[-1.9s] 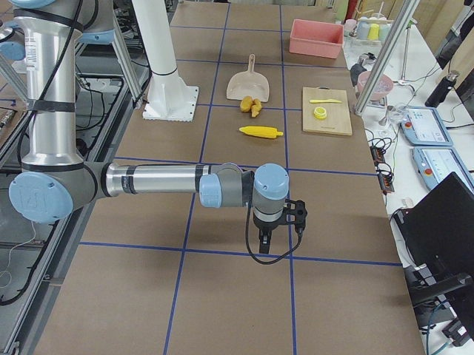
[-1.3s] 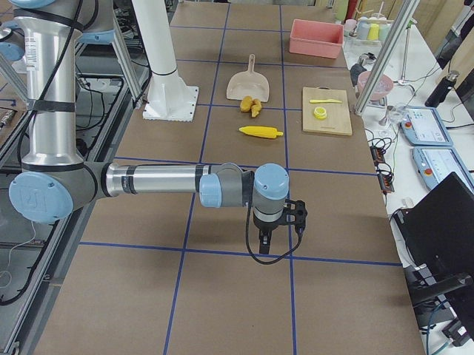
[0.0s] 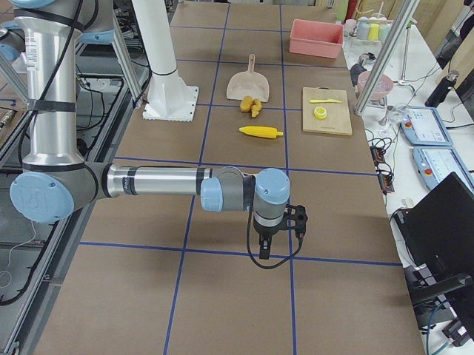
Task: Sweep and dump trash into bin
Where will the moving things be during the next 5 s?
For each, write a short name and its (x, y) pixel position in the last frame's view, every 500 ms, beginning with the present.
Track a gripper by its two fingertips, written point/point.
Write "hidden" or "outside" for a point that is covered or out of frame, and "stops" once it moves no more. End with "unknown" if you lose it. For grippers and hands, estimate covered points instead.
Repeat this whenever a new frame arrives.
beige hand brush with black bristles: hidden hidden (256, 177) (256, 177) (256, 177) (256, 177) (256, 177) (257, 177) (257, 176) (261, 165) (264, 151)
robot's left gripper: outside/(261, 4) outside/(262, 5) outside/(263, 4) (269, 5)/(264, 10) (263, 19)/(254, 22) (260, 30)/(248, 32) (252, 41)/(238, 41) (253, 45)/(237, 45) (256, 50)/(241, 50) (260, 58)/(245, 58) (261, 61)/(246, 61)
robot's right gripper: (265, 227)/(264, 253) (277, 210)/(275, 235) (276, 182)/(276, 204) (262, 165)/(262, 184) (252, 162)/(253, 180) (247, 161)/(246, 178) (241, 167)/(241, 183) (237, 170)/(236, 185) (237, 176)/(236, 181) (242, 171)/(242, 176) (246, 146)/(246, 150)

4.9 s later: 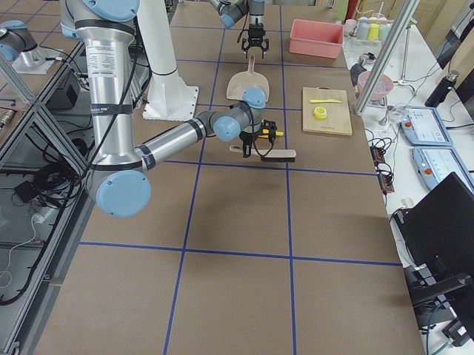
beige hand brush with black bristles: (265, 153) (260, 146) (255, 138) (253, 131) (255, 123) (252, 116) (249, 109) (247, 102) (248, 96) (249, 90) (249, 85)
yellow corn cob: (261, 132) (261, 131) (261, 131) (260, 127) (260, 120) (259, 114) (258, 108) (257, 102) (258, 99) (259, 95) (259, 94)
brown toy potato: hidden hidden hidden hidden (246, 104) (244, 101) (241, 98) (238, 94) (236, 93) stops
tan ginger root: hidden hidden hidden (256, 107) (256, 107) (257, 104) (258, 99) (259, 95) hidden hidden hidden
robot's right gripper: (245, 153)/(245, 158) (239, 140)/(240, 144) (233, 138)/(234, 142) (235, 131)/(235, 135) (237, 123)/(237, 127) (234, 113)/(234, 117) (229, 106)/(228, 110) (228, 100)/(228, 104) (231, 95)/(230, 100) (231, 87)/(230, 91) (230, 78)/(229, 83)

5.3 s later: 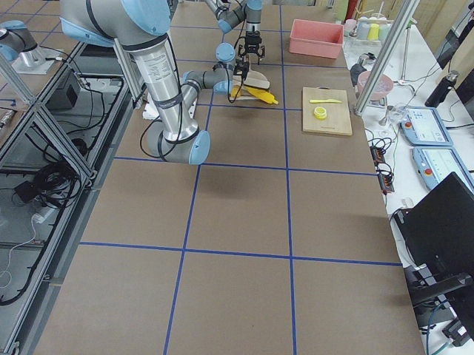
beige hand brush with black bristles: (250, 81) (252, 84) (252, 91) (248, 103) (248, 105) (249, 108) (248, 103) (246, 95) (247, 91) (247, 87) (248, 85)
yellow corn cob: (259, 94) (254, 100) (250, 104) (250, 103) (251, 101) (251, 100) (250, 95) (250, 89) stops
robot's right gripper: (231, 76)/(230, 81) (233, 76)/(232, 80) (229, 86)/(228, 90) (230, 106)/(230, 110) (233, 117)/(234, 120) (231, 112)/(232, 115) (231, 101)/(231, 104) (229, 94)/(229, 98) (229, 89)/(228, 93) (229, 85)/(228, 89) (229, 80)/(229, 84)

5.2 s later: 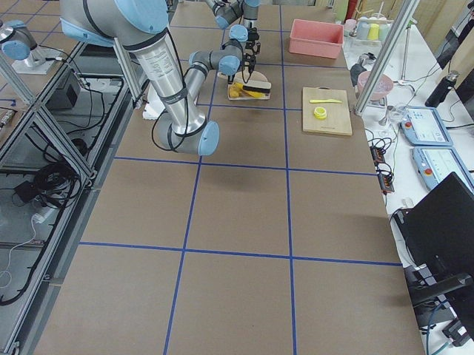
beige hand brush with black bristles: (249, 84) (251, 87) (254, 90) (253, 97) (252, 108) (252, 118) (248, 134) (243, 153) (234, 179) (225, 205) (219, 222)
beige dustpan: (249, 83) (249, 83) (249, 83) (249, 83) (250, 82) (251, 81) (262, 72) (275, 59) (284, 38) (293, 18) (298, 8)
yellow corn cob: (250, 89) (250, 89) (250, 89) (250, 89) (251, 89) (252, 88) (263, 79) (277, 65) (287, 42) (296, 20) (301, 9)
brown toy potato: (234, 92) (234, 92) (234, 92) (234, 91) (235, 91) hidden hidden (262, 69) (276, 48) (291, 26) (298, 16)
tan ginger root: hidden hidden hidden (260, 88) (260, 88) (262, 87) (271, 77) (284, 62) (292, 39) (301, 15) (305, 4)
robot's left gripper: (252, 63)/(239, 62) (252, 64)/(239, 63) (250, 64)/(241, 64) (248, 65)/(243, 64) (248, 64)/(243, 64) (248, 65)/(243, 65) (250, 63)/(245, 63) (267, 43)/(261, 44) (276, 18)/(272, 19) (275, 1)/(273, 3) outside
robot's right gripper: (230, 80)/(230, 84) (236, 78)/(235, 83) (238, 83)/(238, 87) (235, 96)/(234, 100) (232, 108)/(232, 112) (233, 117)/(233, 121) (229, 131)/(230, 135) (222, 155)/(222, 159) (218, 185)/(217, 190) (206, 207)/(206, 212) (196, 224)/(196, 230)

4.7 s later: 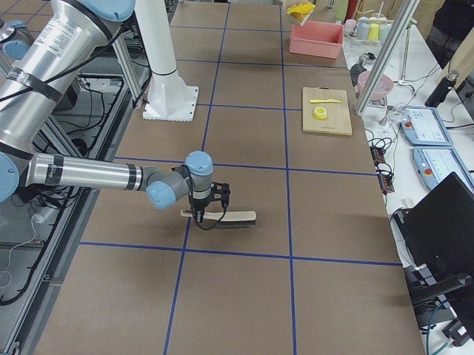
beige hand brush with black bristles: (221, 217) (217, 226) (214, 232) stops
beige dustpan: (298, 8) (299, 9) (301, 9) (305, 8) (308, 8) (313, 8) (317, 9) (319, 16) (291, 38) (262, 60) (248, 72)
yellow corn cob: (300, 9) (302, 9) (305, 10) (312, 19) (327, 41) stops
brown toy potato: (298, 16) (299, 17) (301, 17) (305, 19) (309, 26) (307, 30) (306, 34) stops
tan ginger root: (304, 4) (306, 4) (308, 5) (315, 13) (328, 35) (326, 36) stops
robot's left gripper: outside outside outside outside outside outside outside outside (291, 26)/(285, 28) (265, 50)/(259, 50) (254, 53)/(248, 52)
robot's right gripper: (200, 215)/(200, 221) (194, 229)/(194, 235) (193, 231)/(193, 239) (193, 223)/(192, 243) (194, 221)/(193, 242) (195, 222)/(193, 244) (208, 224)/(206, 247) (233, 222)/(230, 246) (258, 209)/(254, 234) (263, 209)/(258, 233) (263, 212)/(258, 236)

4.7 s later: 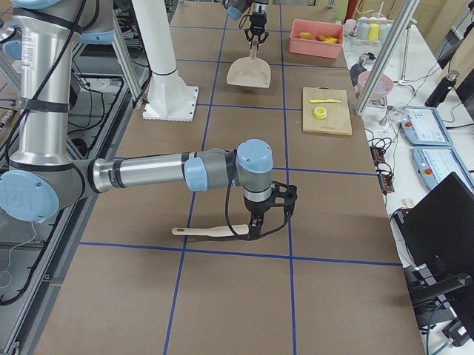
beige dustpan: (249, 70) (248, 73) (251, 76) (253, 79) stops
robot's left gripper: (256, 52)/(251, 51) (254, 55)/(249, 54) (258, 59)/(252, 58) (260, 60)/(254, 59) (266, 58)/(252, 56) (273, 46)/(258, 46) (282, 24)/(271, 30) (274, 11)/(269, 19) (267, 3)/(265, 10) (262, 5)/(261, 10) (260, 1)/(261, 5)
robot's right gripper: (263, 211)/(258, 235) (264, 211)/(261, 235) (268, 208)/(267, 232) (266, 211)/(266, 235) (262, 213)/(261, 237) (260, 215)/(259, 239) (260, 213)/(259, 238) (259, 211)/(258, 236) (258, 213)/(257, 238) stops

